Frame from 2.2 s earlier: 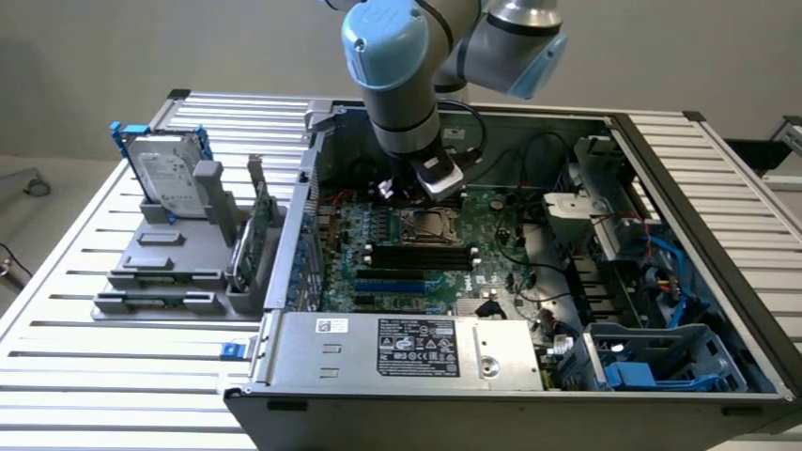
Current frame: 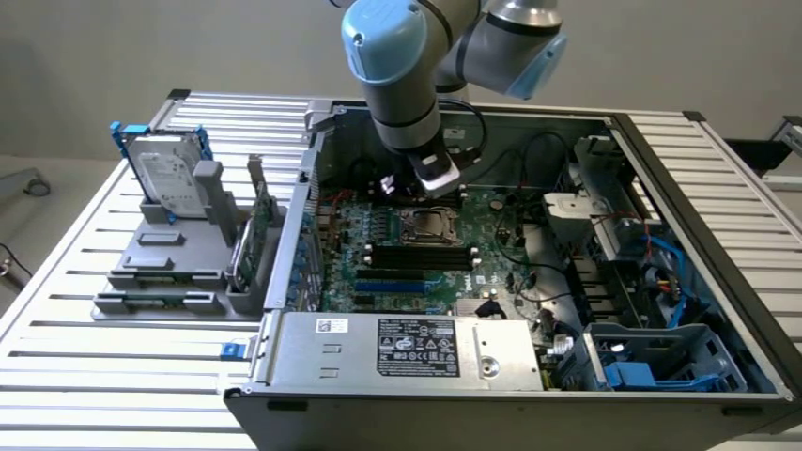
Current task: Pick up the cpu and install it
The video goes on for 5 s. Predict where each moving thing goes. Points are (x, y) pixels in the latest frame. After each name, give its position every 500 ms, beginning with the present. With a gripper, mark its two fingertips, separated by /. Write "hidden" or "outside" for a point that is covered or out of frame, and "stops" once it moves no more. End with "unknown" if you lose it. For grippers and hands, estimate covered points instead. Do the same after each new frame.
gripper: (431, 202)/(431, 202) (431, 202)/(431, 202) (432, 202)/(432, 201) (433, 202)/(433, 202) (433, 202)/(433, 202) (432, 197)/(433, 197) (426, 195)/(427, 195) (421, 194)/(421, 193) (419, 191)/(419, 191) (416, 186)/(416, 186) (410, 186)/(411, 186)

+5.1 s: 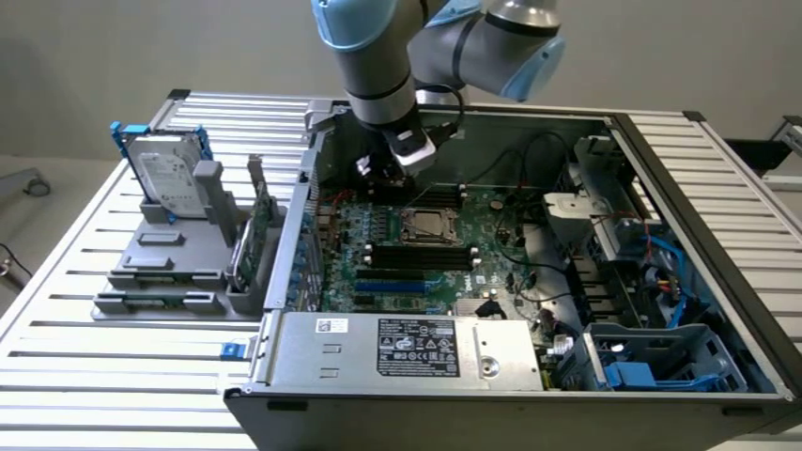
gripper: (409, 186)/(410, 186) (409, 190)/(409, 189) (407, 192)/(408, 192) (405, 193)/(405, 193) (404, 195)/(405, 195) (406, 196)/(406, 196) (410, 198)/(410, 198) (413, 200)/(413, 200) (416, 202)/(416, 201) stops

